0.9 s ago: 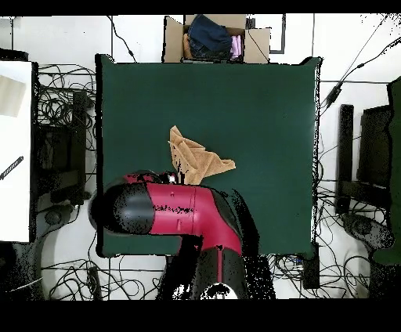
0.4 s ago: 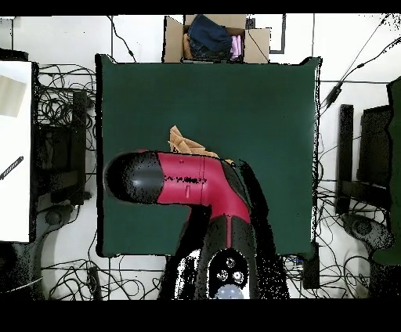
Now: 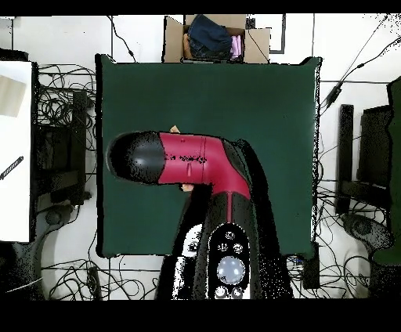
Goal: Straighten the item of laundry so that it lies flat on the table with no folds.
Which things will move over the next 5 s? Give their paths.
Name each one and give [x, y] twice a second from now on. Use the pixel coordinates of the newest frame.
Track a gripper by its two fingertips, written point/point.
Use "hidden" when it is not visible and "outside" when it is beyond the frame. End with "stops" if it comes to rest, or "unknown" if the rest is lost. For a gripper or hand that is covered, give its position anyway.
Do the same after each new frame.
gripper: [163, 148]/[178, 147] [165, 134]/[180, 133] [166, 129]/[181, 127] [177, 127]/[191, 126] [187, 126]/[202, 126] [189, 126]/[204, 126] [189, 126]/[204, 126] [189, 128]/[203, 128] [188, 135]/[202, 135] [187, 139]/[201, 139] [189, 140]/[202, 140]

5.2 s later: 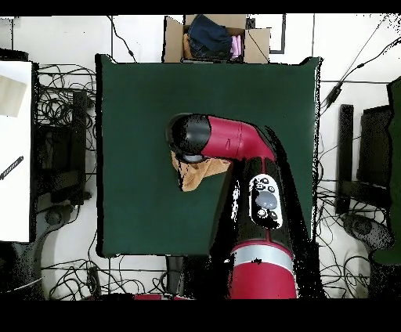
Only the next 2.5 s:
gripper: [190, 141]/[203, 141] [191, 145]/[204, 145] [190, 149]/[202, 150] [188, 154]/[201, 154] [185, 154]/[197, 154] [179, 156]/[192, 156]

